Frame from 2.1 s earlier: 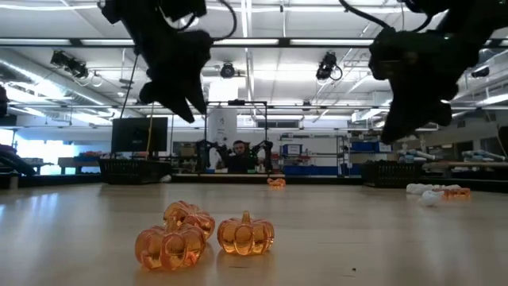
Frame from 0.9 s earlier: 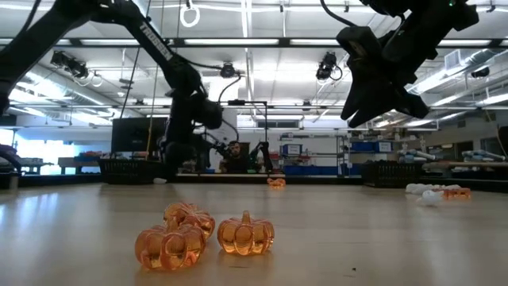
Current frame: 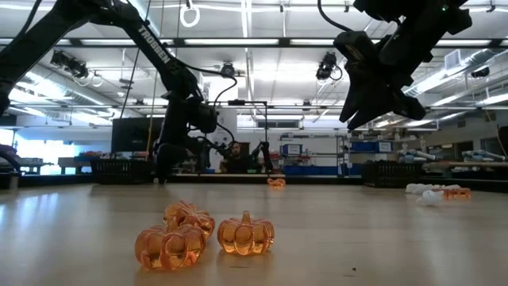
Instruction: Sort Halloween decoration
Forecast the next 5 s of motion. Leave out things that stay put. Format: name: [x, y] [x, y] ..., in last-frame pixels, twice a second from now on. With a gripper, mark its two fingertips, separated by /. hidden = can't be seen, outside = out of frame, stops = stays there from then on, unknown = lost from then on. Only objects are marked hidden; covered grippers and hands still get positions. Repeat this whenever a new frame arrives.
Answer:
white ghost figurine: [159, 180] [150, 175] [107, 144] [57, 108] hidden hidden hidden hidden hidden hidden hidden
white ghost figurine: [429, 199] [429, 199] [429, 199] [429, 199] [429, 199] [429, 199] [427, 200] [425, 202] [422, 204] stops
robot's left gripper: [159, 181]/[160, 183] [156, 181]/[156, 182] [136, 143]/[136, 143] outside outside [102, 95]/[102, 71] [230, 69]/[233, 48] [223, 99]/[227, 80] [243, 86]/[242, 69] [379, 104]/[375, 91] [444, 170]/[446, 169]
robot's right gripper: [341, 123]/[349, 130] [341, 123]/[349, 130] [342, 123]/[349, 130] [346, 121]/[352, 128] [346, 122]/[353, 129] [399, 118]/[403, 127] [453, 172]/[440, 177] [461, 215]/[430, 208] [451, 198]/[430, 199] [470, 141]/[467, 153] [503, 111]/[501, 129]

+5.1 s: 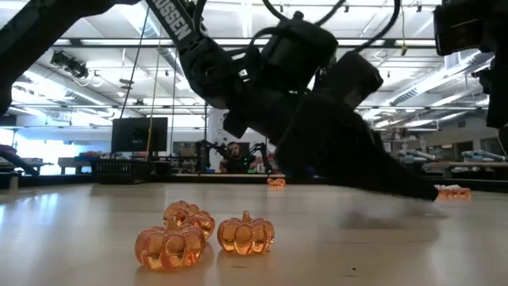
white ghost figurine: hidden hidden hidden hidden hidden hidden hidden hidden hidden [287, 60] [270, 33]
robot's left gripper: [440, 189]/[441, 192] [430, 216]/[428, 220] [350, 188]/[347, 185] [40, 71]/[26, 58] outside outside [137, 84]/[134, 59] [144, 87]/[143, 63] [125, 95]/[124, 74] [207, 45]/[202, 18] [249, 16]/outside
robot's right gripper: [503, 111]/[501, 129] [506, 113]/[503, 130] [505, 115]/[501, 130] [479, 118]/[477, 129] [502, 115]/[499, 129] outside outside outside outside [283, 57]/[285, 67] [259, 10]/[259, 20]

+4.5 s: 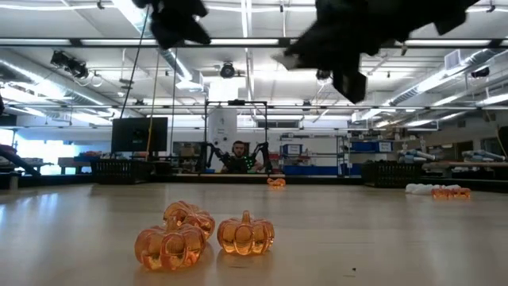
white ghost figurine: [287, 60] [270, 33] [257, 12] [256, 12] [256, 11] [256, 11] [256, 11] [256, 11] [247, 8] hidden hidden
robot's left gripper: [207, 45]/[202, 18] [249, 16]/outside [261, 23]/[262, 11] [265, 14]/[265, 10] [265, 20]/[264, 18] [265, 18]/[264, 17] [265, 19]/[265, 17] [265, 19]/[265, 17] [255, 16]/[256, 13] [96, 81]/[88, 72] outside
robot's right gripper: [283, 57]/[285, 67] [259, 10]/[259, 20] [257, 6]/[257, 16] [256, 9]/[257, 19] [256, 8]/[256, 18] [256, 7]/[256, 17] [256, 8]/[256, 18] [256, 7]/[256, 17] [255, 7]/[256, 31] [270, 63]/[278, 87] [296, 81]/[307, 106]

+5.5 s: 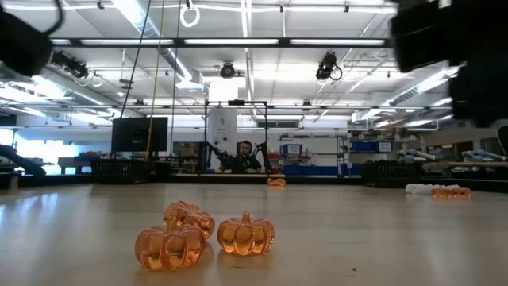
white ghost figurine: hidden hidden hidden hidden hidden [263, 14] [257, 10] [249, 7] stops
robot's left gripper: outside [109, 108]/[120, 68] [139, 106]/[151, 69] [147, 99]/[158, 60] [207, 52]/[211, 14] [247, 30]/outside [249, 40]/outside [257, 23]/outside [259, 14]/outside [260, 12]/outside [261, 13]/outside
robot's right gripper: [493, 97]/[491, 128] outside outside outside [388, 91]/[386, 95] [269, 24]/[270, 31] [252, 9]/[253, 14] [247, 3]/[248, 9] [245, 3]/[247, 8] [246, 9]/[248, 14] [248, 11]/[253, 19]

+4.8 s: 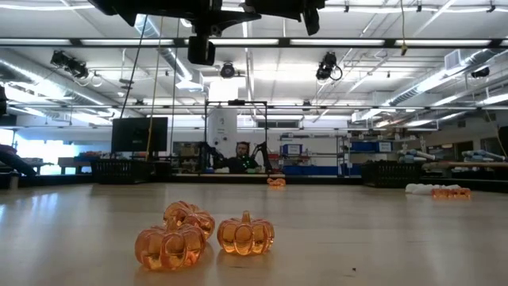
white ghost figurine: [248, 7] [251, 6] hidden hidden [309, 182] stops
robot's left gripper: [261, 11]/outside [262, 11]/outside [231, 14]/outside [180, 79]/[186, 67] [221, 83]/[232, 64] [259, 119]/[272, 103] [300, 156]/[316, 147] [309, 152]/[317, 153] [303, 164]/[309, 166] [290, 168]/[296, 167] [262, 109]/[265, 105]
robot's right gripper: [247, 9]/[250, 14] [250, 12]/[260, 25] [290, 24]/[301, 35] [335, 77]/[349, 86] [365, 54]/[376, 64] [383, 62]/[395, 74] [389, 66]/[401, 77] [403, 77]/[415, 85] [400, 80]/[414, 87] [398, 83]/[412, 89] [317, 134]/[320, 134]

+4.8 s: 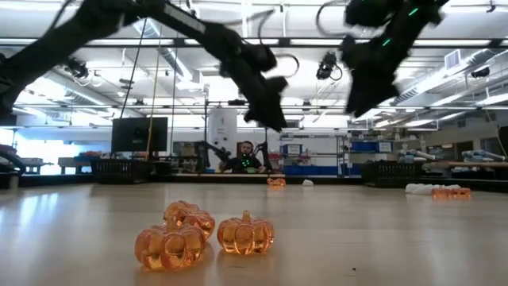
white ghost figurine: [307, 183] [307, 183] [307, 183] [308, 183] [311, 183] [305, 170] [258, 110] [173, 75] [58, 77] [1, 114] hidden
robot's left gripper: [281, 133]/[286, 129] [243, 105]/[243, 98] [226, 151]/[227, 146] [243, 150]/[245, 146] [247, 148]/[250, 144] [239, 150]/[242, 145] [199, 102]/[204, 97] [145, 40]/[150, 30] [115, 29]/[116, 19] [119, 33]/[121, 25] [122, 33]/[124, 25]
robot's right gripper: [345, 115]/[352, 119] [311, 164]/[310, 161] [307, 176]/[305, 175] [310, 186]/[309, 184] [306, 189]/[306, 188] [297, 163]/[298, 164] [255, 102]/[257, 107] [166, 69]/[168, 78] [52, 66]/[59, 76] outside outside

